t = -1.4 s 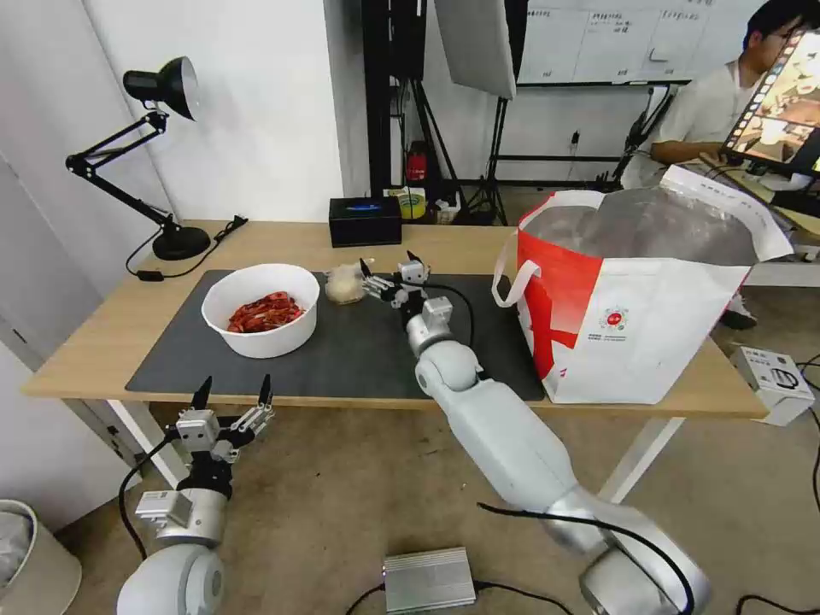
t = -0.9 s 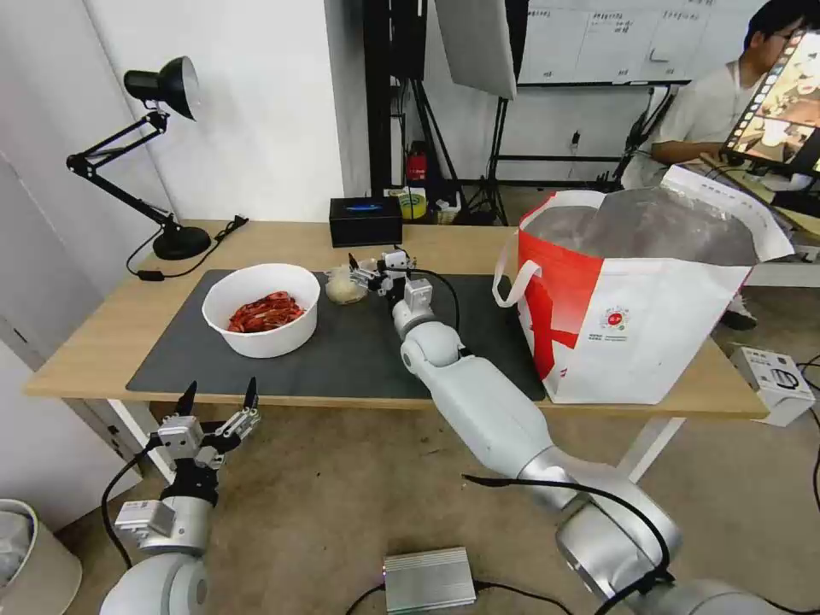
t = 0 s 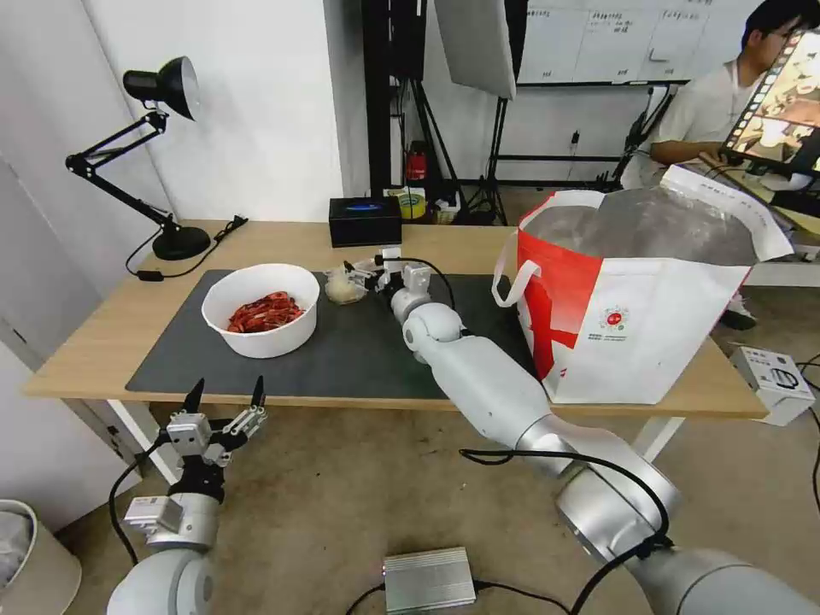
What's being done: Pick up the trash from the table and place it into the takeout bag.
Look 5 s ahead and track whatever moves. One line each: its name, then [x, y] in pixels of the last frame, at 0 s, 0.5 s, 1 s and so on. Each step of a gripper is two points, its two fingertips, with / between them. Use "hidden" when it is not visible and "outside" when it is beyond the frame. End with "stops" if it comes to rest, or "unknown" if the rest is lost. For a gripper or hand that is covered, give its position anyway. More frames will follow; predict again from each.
clear plastic bag of food scraps: [345, 283] [346, 283] [347, 282] [348, 282] [348, 282] [347, 281] [357, 277] [368, 250] [397, 210] [424, 209] [451, 218]
robot's left gripper: [199, 383]/[261, 378] [210, 383]/[270, 379] [213, 385]/[274, 381] [220, 387]/[281, 383] [221, 391]/[282, 387] [222, 390]/[283, 386] [225, 385]/[284, 382] [227, 383]/[287, 381] [231, 383]/[290, 382] [234, 385]/[293, 384] [228, 389]/[287, 387]
robot's right gripper: [387, 257]/[346, 262] [390, 268]/[350, 274] [384, 272]/[345, 279] [380, 282]/[352, 287] [369, 286]/[363, 287] [364, 285]/[364, 285] [365, 270]/[365, 270] [368, 238]/[368, 239] [404, 194]/[404, 195] [424, 170]/[424, 170] [424, 209]/[424, 210]

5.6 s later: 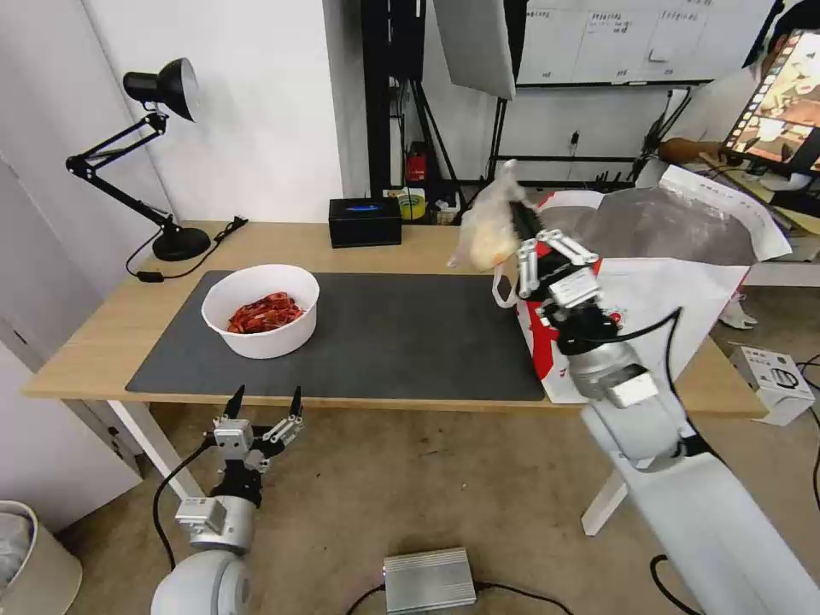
clear plastic bag of food scraps: [493, 223] [604, 175] [696, 136] [697, 177] [675, 225] hidden hidden hidden hidden hidden hidden
robot's left gripper: [239, 389]/[297, 388] [247, 390]/[305, 390] [254, 393]/[311, 394] [254, 393]/[311, 394] [254, 389]/[311, 390] [257, 386]/[315, 387] [253, 382]/[311, 384] [244, 383]/[303, 382] [237, 380]/[296, 379] stops
robot's right gripper: [503, 195]/[503, 195] [654, 119]/[654, 119] [741, 88]/[741, 88] [726, 144]/[725, 144] [696, 200]/[695, 200] [693, 214]/[683, 205] [708, 217]/[677, 181] [686, 135]/[624, 119] [636, 209]/[563, 219] [610, 297]/[542, 301] [576, 351]/[514, 349]

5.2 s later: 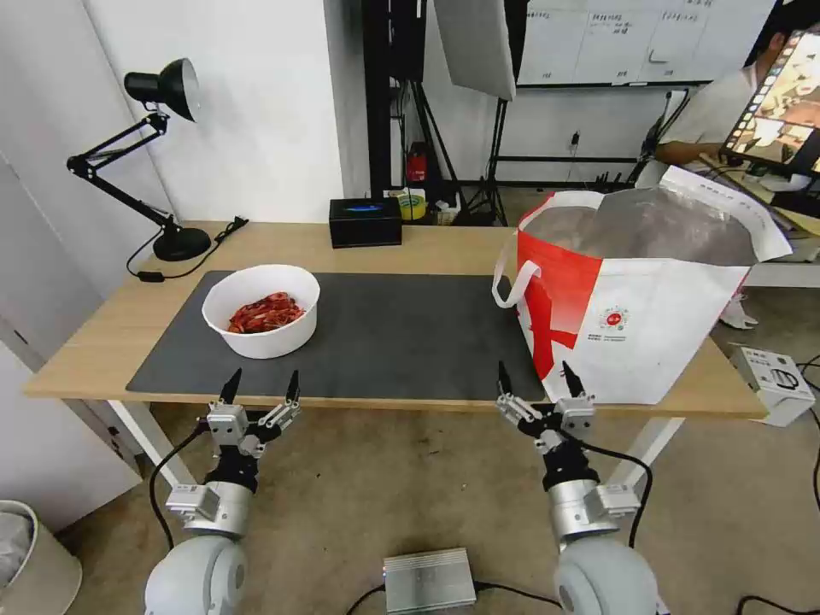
robot's left gripper: [237, 373]/[296, 373] [239, 371]/[298, 371] [246, 370]/[303, 371] [238, 358]/[296, 359] [208, 311]/[267, 314] [197, 286]/[253, 290] [190, 274]/[243, 271] [200, 288]/[250, 285] [202, 298]/[250, 297] [218, 301]/[249, 300] [235, 300]/[241, 300]
robot's right gripper: [567, 360]/[505, 360] [541, 377]/[482, 380] stops

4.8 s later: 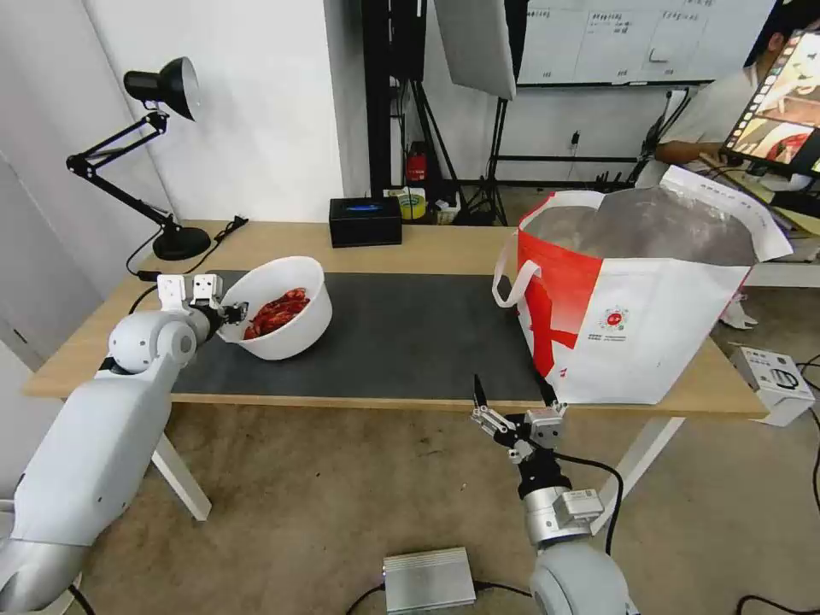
white bowl of crayfish shells: [273, 307] [284, 312] [304, 315] [336, 315] [369, 315] [415, 313] [470, 310] [519, 295] [575, 274] [635, 252] [688, 227]
robot's left gripper: [229, 302]/[246, 302] [242, 299]/[242, 299] [249, 299]/[249, 299] [266, 300]/[267, 300] [307, 287]/[307, 287] [354, 268]/[354, 268] [402, 263]/[402, 263] [443, 248]/[443, 248] [499, 225]/[499, 225] [553, 196]/[554, 196] [611, 178]/[614, 178]

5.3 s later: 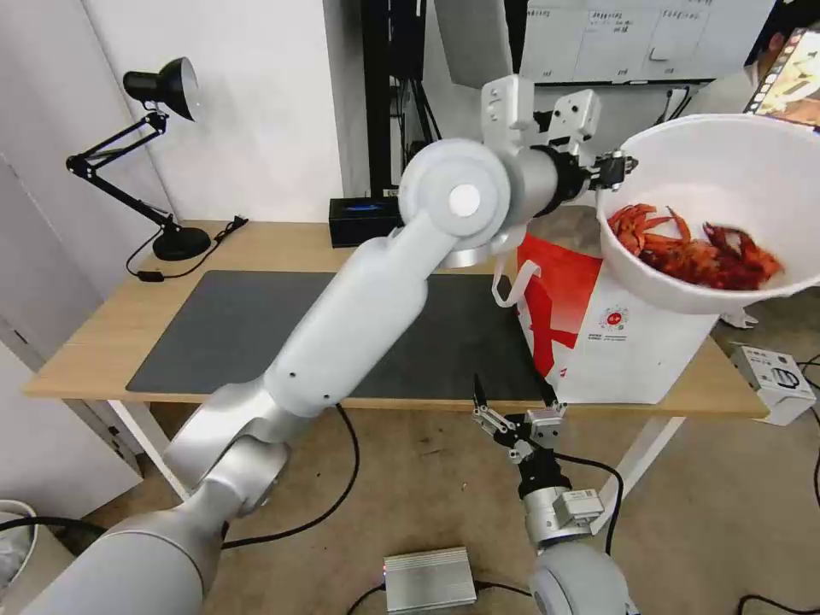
white bowl of crayfish shells: [720, 213] [692, 212] [672, 192] [661, 176] [647, 170] [617, 212] hidden hidden hidden hidden hidden
robot's left gripper: [631, 162]/[632, 162] [618, 155]/[623, 154] [592, 144]/[598, 142] [583, 131]/[588, 129] [569, 130]/[574, 128] [549, 172]/[556, 170] [537, 184]/[580, 176] [527, 190]/[595, 185] [473, 176]/[531, 198] [358, 225]/[409, 248] [285, 276]/[340, 292]

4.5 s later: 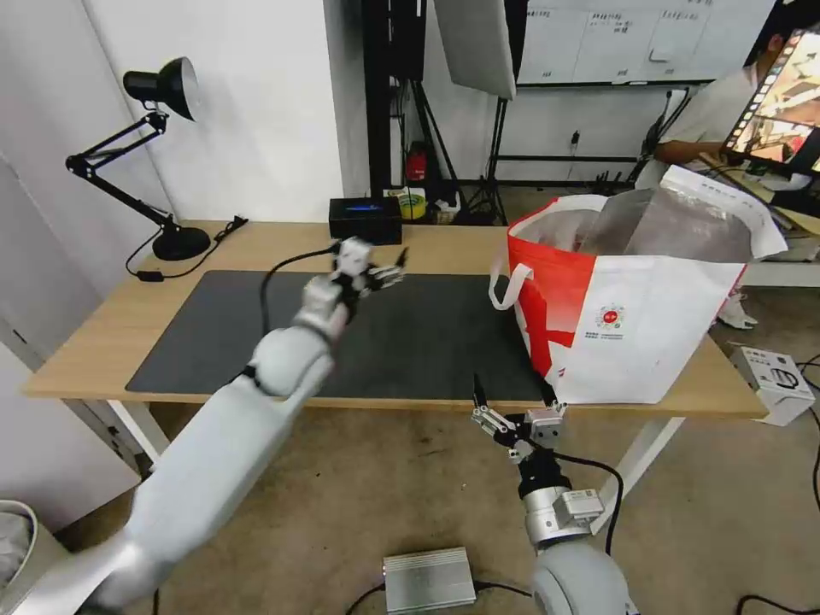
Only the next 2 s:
robot's left gripper: [358, 225]/[409, 248] [285, 276]/[340, 292] [259, 320]/[318, 334] [239, 357]/[301, 367] [237, 361]/[300, 368]

